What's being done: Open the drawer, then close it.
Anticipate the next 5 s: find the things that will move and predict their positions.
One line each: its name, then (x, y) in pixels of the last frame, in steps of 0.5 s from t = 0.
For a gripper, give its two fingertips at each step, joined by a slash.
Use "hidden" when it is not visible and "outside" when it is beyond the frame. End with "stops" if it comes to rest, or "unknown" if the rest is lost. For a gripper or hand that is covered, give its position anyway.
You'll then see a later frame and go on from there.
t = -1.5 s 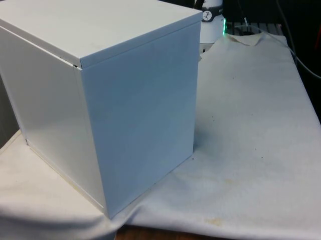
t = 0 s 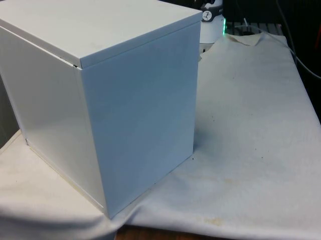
white drawer: hidden hidden hidden hidden hidden hidden hidden hidden hidden (109, 33) (122, 30)
black robot gripper: (185, 15)/(168, 5) (181, 17)/(165, 7) (178, 19)/(161, 9) (175, 21)/(158, 11) (168, 20)/(153, 10) (162, 18)/(150, 10) (160, 16)/(152, 11) (157, 14)/(154, 13) (157, 14)/(155, 13) (160, 14)/(158, 13) (169, 13)/(167, 11)

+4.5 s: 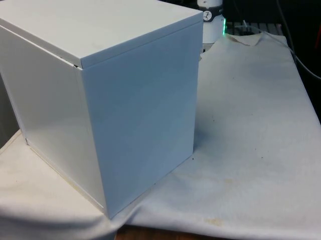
white drawer: (109, 33) (122, 30) (134, 27) (147, 24) (158, 21) (167, 19) (170, 17) (165, 15) (163, 14) (162, 16) (162, 22)
black robot gripper: (160, 14)/(158, 13) (169, 13)/(167, 11) (178, 11)/(176, 10) (188, 9)/(185, 8) (197, 7)/(194, 6) (203, 5)/(201, 4) (206, 4)/(204, 2) outside outside outside (203, 18)/(190, 10)

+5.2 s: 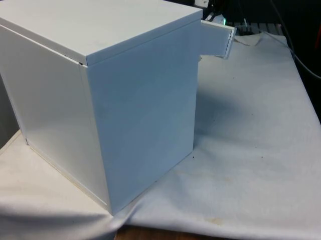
white drawer: (161, 24) (161, 24) (161, 24) (161, 24) (161, 24) (161, 24) (161, 24) (160, 24) (155, 23) (151, 22) (144, 23)
black robot gripper: (203, 18)/(190, 10) (210, 23)/(195, 15) (210, 26)/(195, 19) (206, 28)/(192, 21) (200, 27)/(194, 23) (198, 26)/(195, 24) (197, 26)/(195, 24) (196, 24)/(193, 22) (192, 19)/(190, 17) (189, 14)/(186, 12) (184, 10)/(181, 9)

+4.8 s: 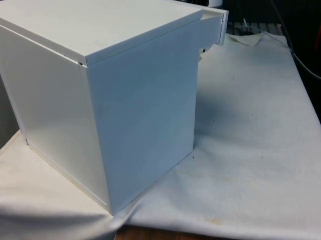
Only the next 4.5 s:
white drawer: (148, 22) (137, 24) (127, 26) hidden hidden hidden hidden hidden hidden hidden
black robot gripper: (187, 11)/(184, 10) (179, 9)/(177, 8) (172, 8)/(169, 7) outside outside outside outside outside outside outside

